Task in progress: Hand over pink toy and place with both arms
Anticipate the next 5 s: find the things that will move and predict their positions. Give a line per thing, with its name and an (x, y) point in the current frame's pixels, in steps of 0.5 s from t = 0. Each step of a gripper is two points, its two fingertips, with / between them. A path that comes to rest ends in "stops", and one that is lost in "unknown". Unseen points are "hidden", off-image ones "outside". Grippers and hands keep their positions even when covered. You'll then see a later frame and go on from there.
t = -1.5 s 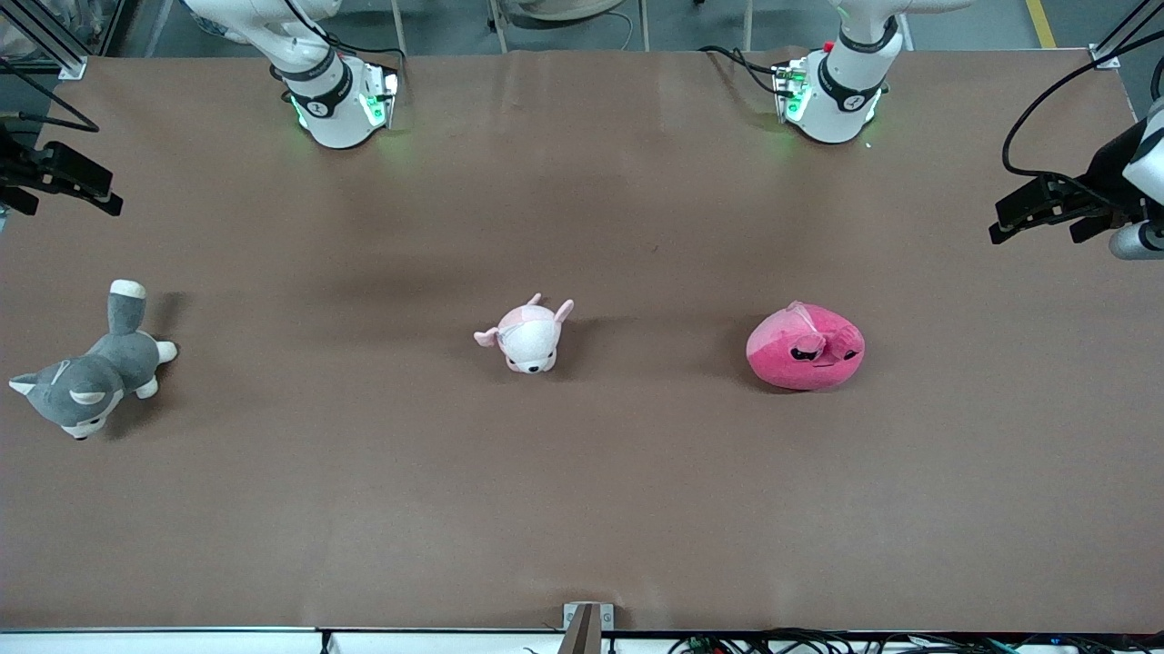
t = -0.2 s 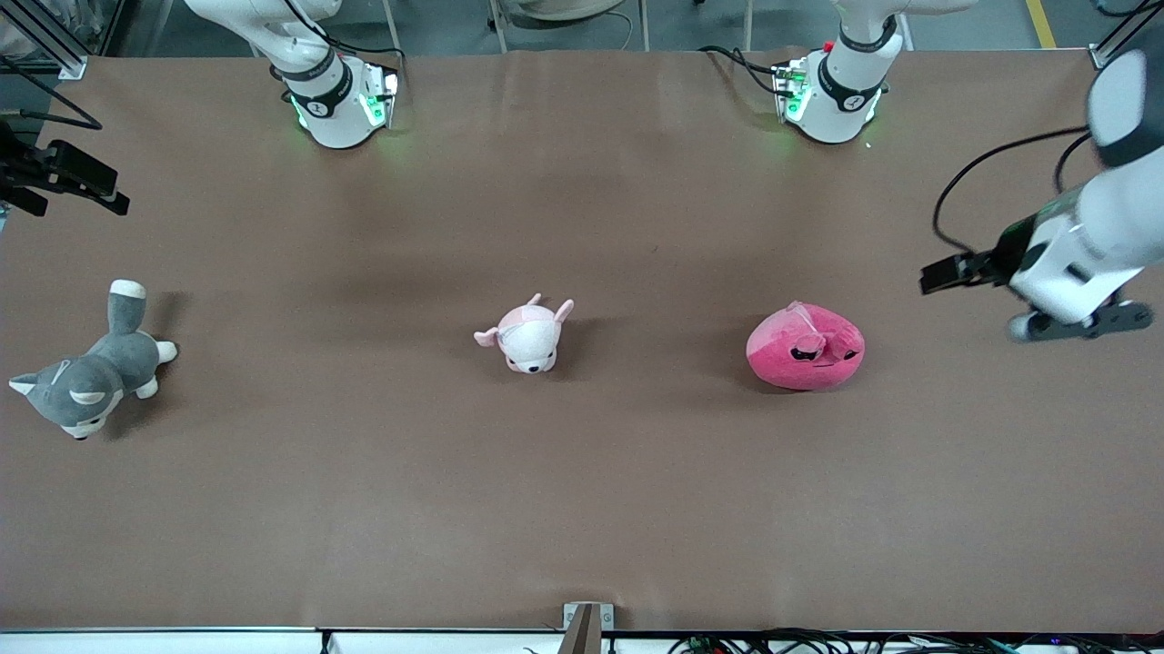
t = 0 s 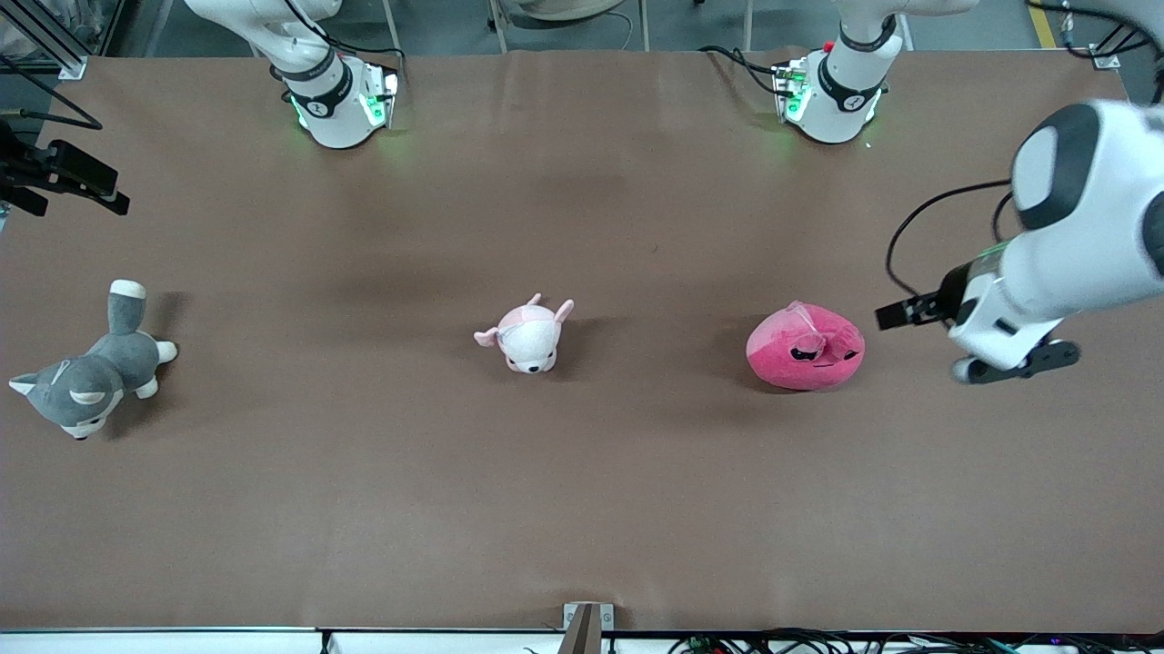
round bright pink plush toy: (806, 347) (806, 347) (806, 347) (806, 347) (803, 339) (779, 316) (671, 282) (562, 265) (531, 250) stops
robot's left gripper: (880, 324)/(940, 311) (841, 355)/(893, 337) (833, 349)/(880, 333) (841, 343)/(860, 337) (845, 333)/(850, 332) (825, 298)/(831, 297) (690, 252)/(697, 251) (563, 223)/(570, 222) (526, 206)/(532, 205) stops
robot's right gripper: (48, 209)/(124, 208) (48, 209)/(124, 208) (45, 208)/(122, 207) (42, 208)/(118, 207) (36, 212)/(112, 213) (89, 288)/(157, 291) (200, 266)/(254, 296) (354, 231)/(395, 275) (431, 210)/(466, 258) (469, 199)/(502, 244) (484, 220)/(492, 230)

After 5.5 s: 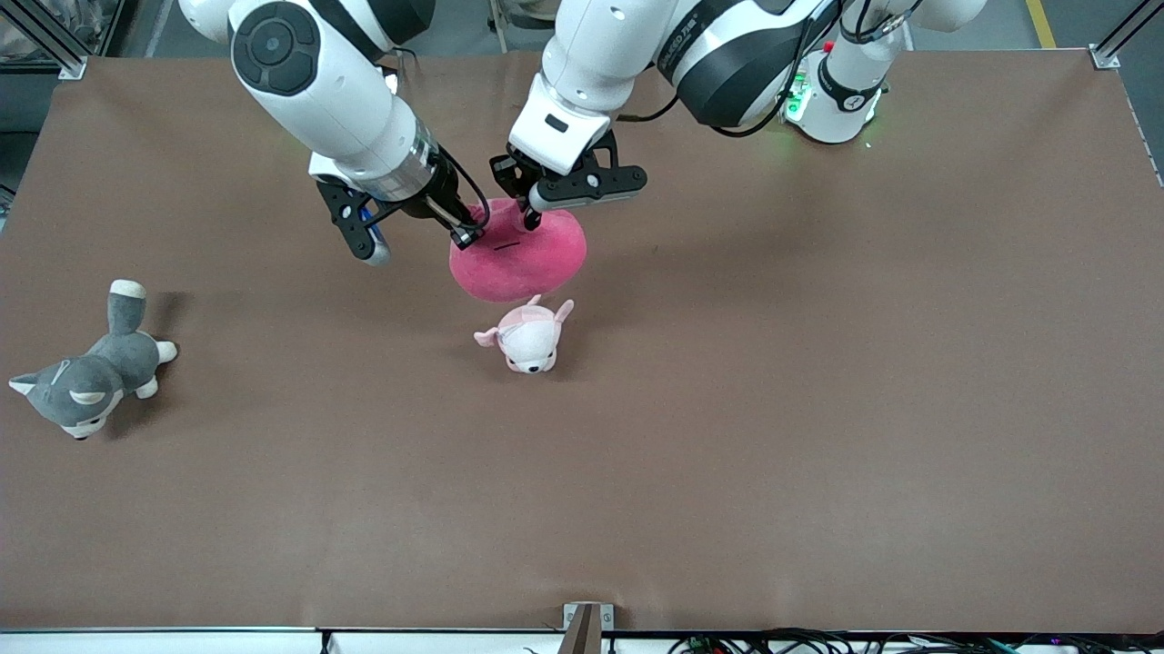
round bright pink plush toy: (516, 253) (459, 272) (364, 306) (330, 321) (330, 331) stops
robot's left gripper: (521, 205)/(530, 204) (521, 196)/(575, 189) (697, 176)/(771, 169) (911, 165)/(992, 161) (1014, 167)/(1097, 165) (1008, 179)/(1092, 176) (1019, 194)/(1102, 189) (1037, 211)/(1119, 204) stops
robot's right gripper: (472, 227)/(478, 235) (426, 247)/(432, 256) (327, 289)/(333, 296) (300, 304)/(306, 310) (273, 318)/(281, 325) (236, 327)/(271, 350) (158, 344)/(211, 354) (97, 324)/(163, 332) (62, 315)/(133, 318) (65, 316)/(136, 318) (70, 288)/(141, 289)

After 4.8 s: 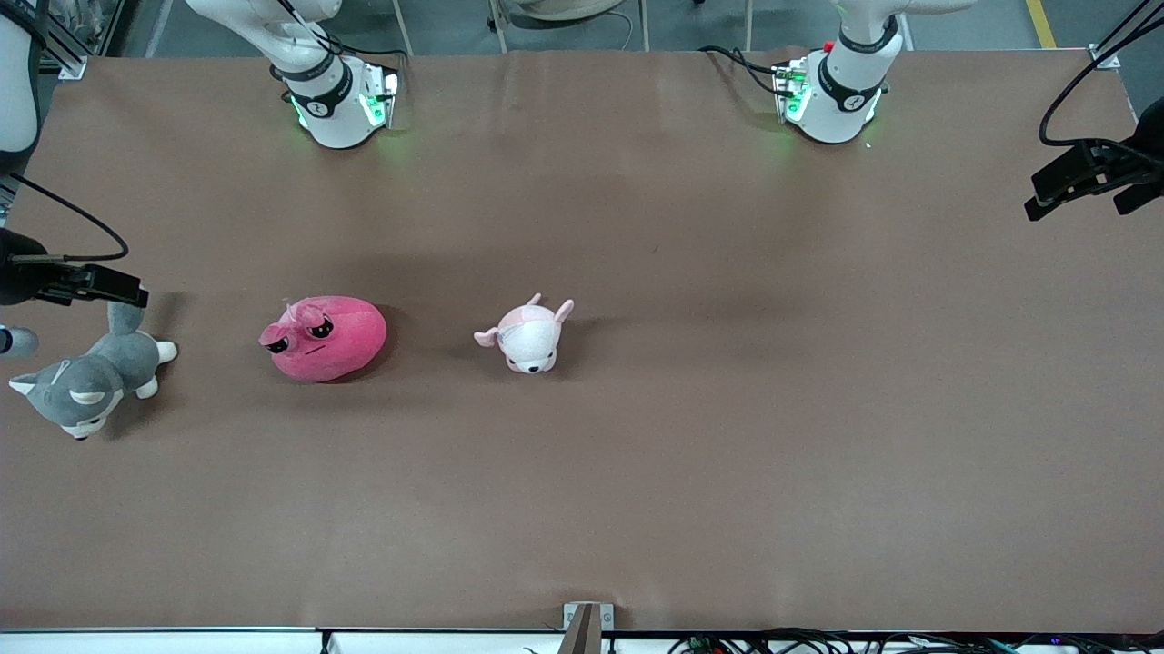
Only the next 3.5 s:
robot's right gripper: (71, 298)/(141, 299) (59, 262)/(132, 265) (51, 244)/(124, 248) (37, 203)/(113, 207) (34, 198)/(110, 201) (34, 198)/(110, 201) (28, 190)/(107, 191) (32, 190)/(111, 190)

